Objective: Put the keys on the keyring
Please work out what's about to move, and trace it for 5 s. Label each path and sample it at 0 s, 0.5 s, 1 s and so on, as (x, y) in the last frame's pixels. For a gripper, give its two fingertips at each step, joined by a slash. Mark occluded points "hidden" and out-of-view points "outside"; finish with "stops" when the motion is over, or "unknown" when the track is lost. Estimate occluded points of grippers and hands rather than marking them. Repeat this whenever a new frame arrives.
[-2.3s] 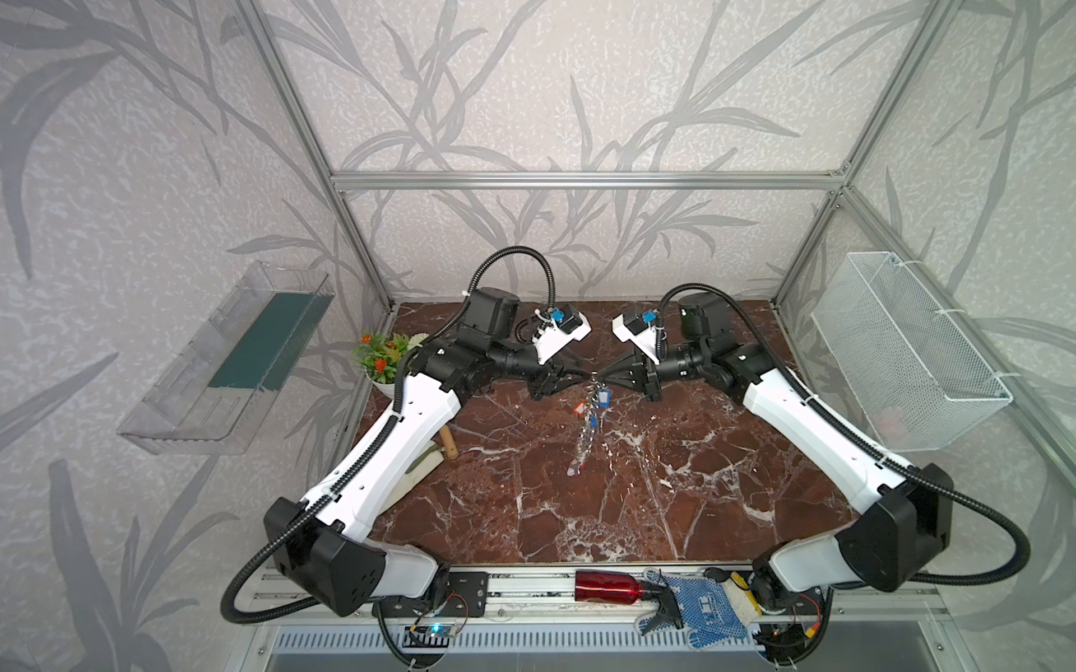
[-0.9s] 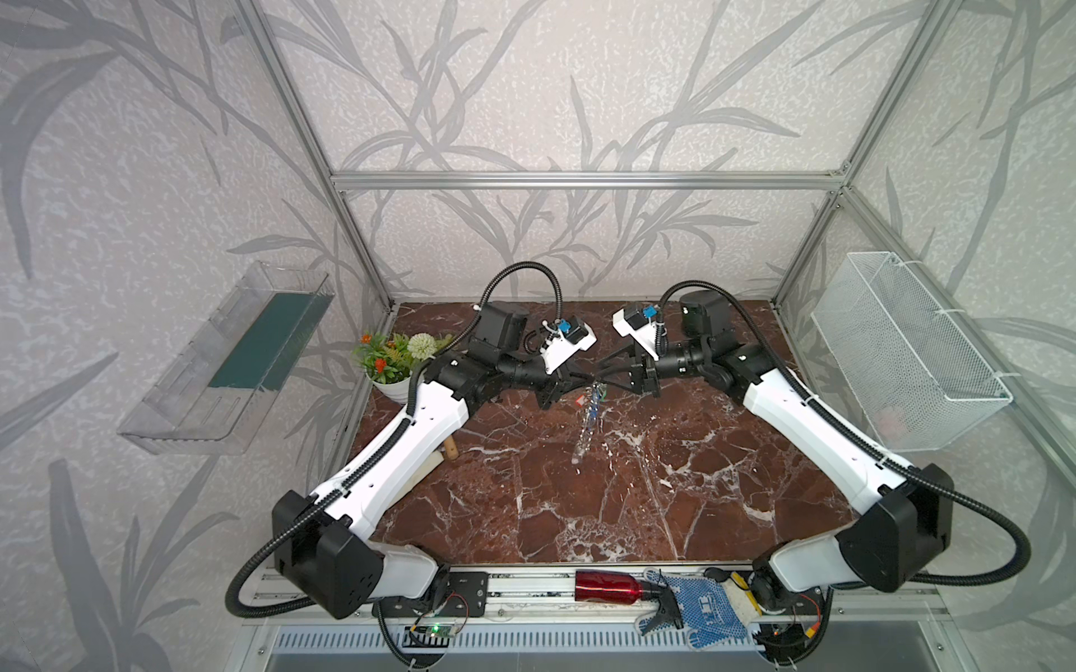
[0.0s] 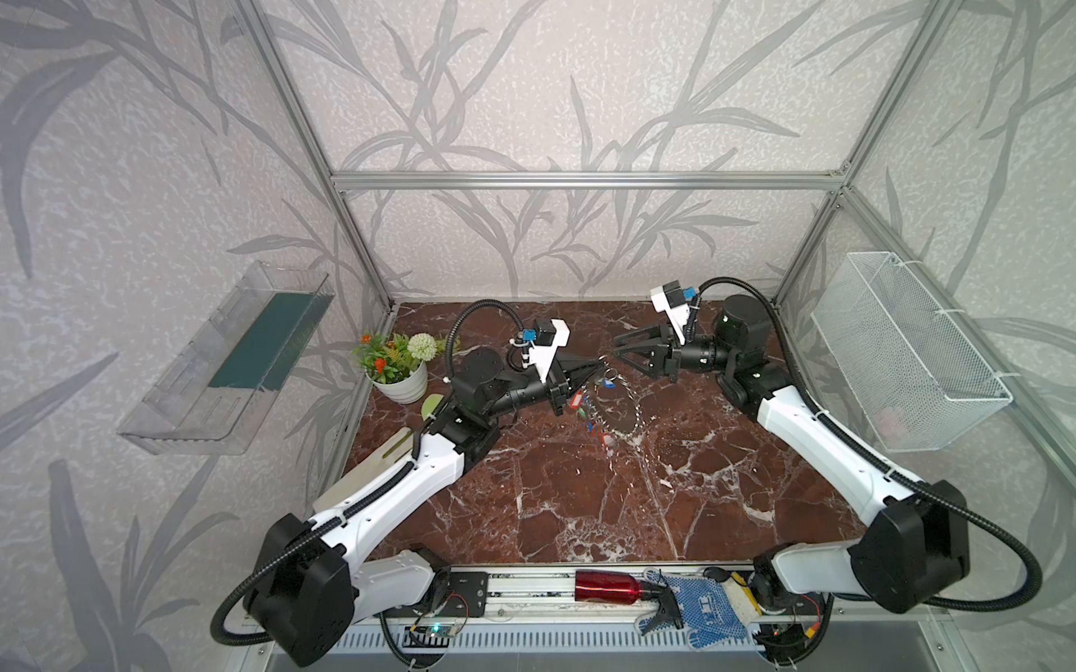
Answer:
key with blue tag: (607, 381) (612, 375) (611, 370) (611, 370) (612, 372) (614, 375) (616, 363) stops
right gripper: (615, 338)/(614, 351) (614, 341)/(616, 352) (632, 337)/(632, 348) (628, 347)/(629, 360) (619, 360)/(620, 374) stops

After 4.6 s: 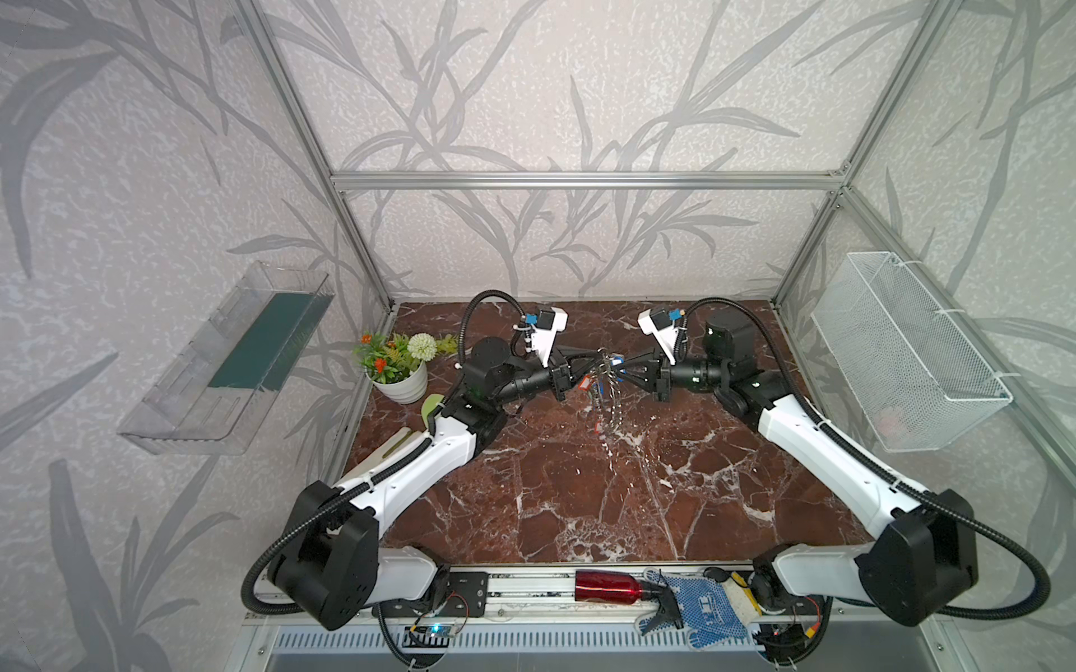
large metal keyring with coloured tags: (607, 395) (607, 397) (607, 400) (599, 398) (594, 397) (591, 392) (591, 385) (589, 384) (600, 375) (606, 393) (604, 422)
key with blue tag: (615, 360) (616, 359) (617, 358) (612, 361) (607, 362) (600, 365) (591, 369) (585, 372) (594, 366) (604, 377) (599, 385)
left gripper: (604, 353)/(604, 358) (605, 358)/(605, 363) (607, 364)/(607, 369) (598, 361)/(598, 366) (591, 358)/(591, 363) (585, 353)/(586, 358) (583, 347)/(584, 352) (584, 345)/(584, 350) (597, 339)/(597, 344) (598, 365)/(597, 370) (578, 368)/(572, 383)
right gripper: (614, 361)/(614, 370) (614, 361)/(614, 370) (615, 361)/(615, 370) (612, 362)/(612, 371) (613, 362)/(613, 369) (622, 357)/(618, 367) (634, 351)/(623, 365) (649, 350)/(654, 372) (657, 351)/(675, 378) stops

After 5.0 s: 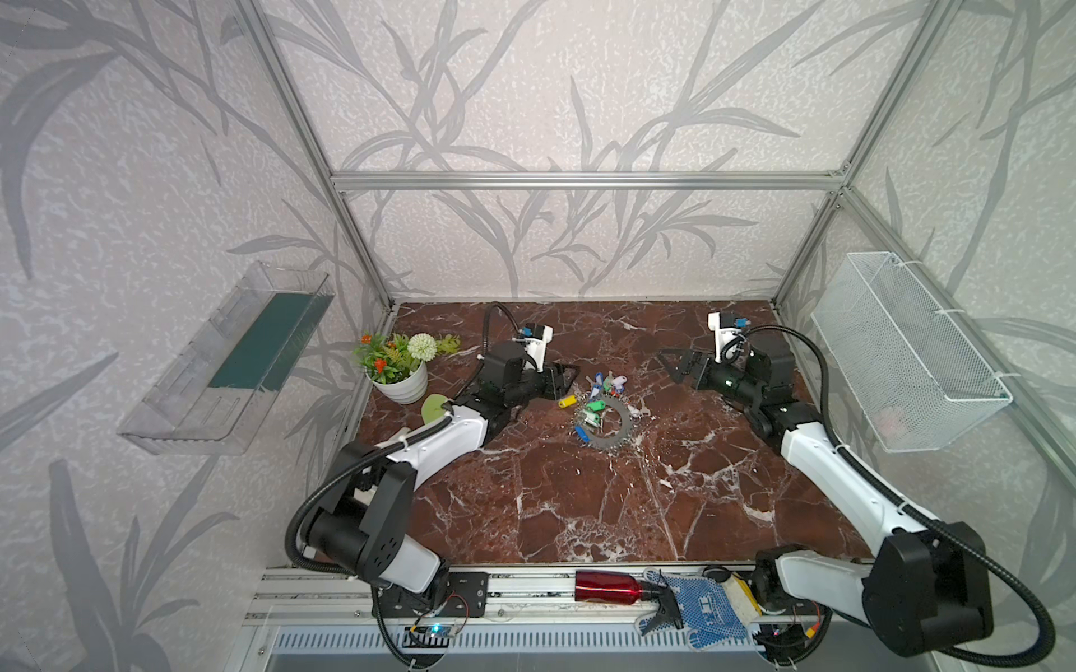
left gripper: (578, 368)/(572, 383) (516, 372)/(518, 392) (482, 372)/(485, 389) (475, 383)/(479, 400) (467, 388)/(471, 407) stops
right gripper: (657, 351)/(676, 378) (700, 363)/(700, 385) (715, 395)/(710, 415) (715, 395)/(712, 414) (702, 401)/(701, 425) (691, 393)/(692, 419) (684, 395)/(689, 422) stops

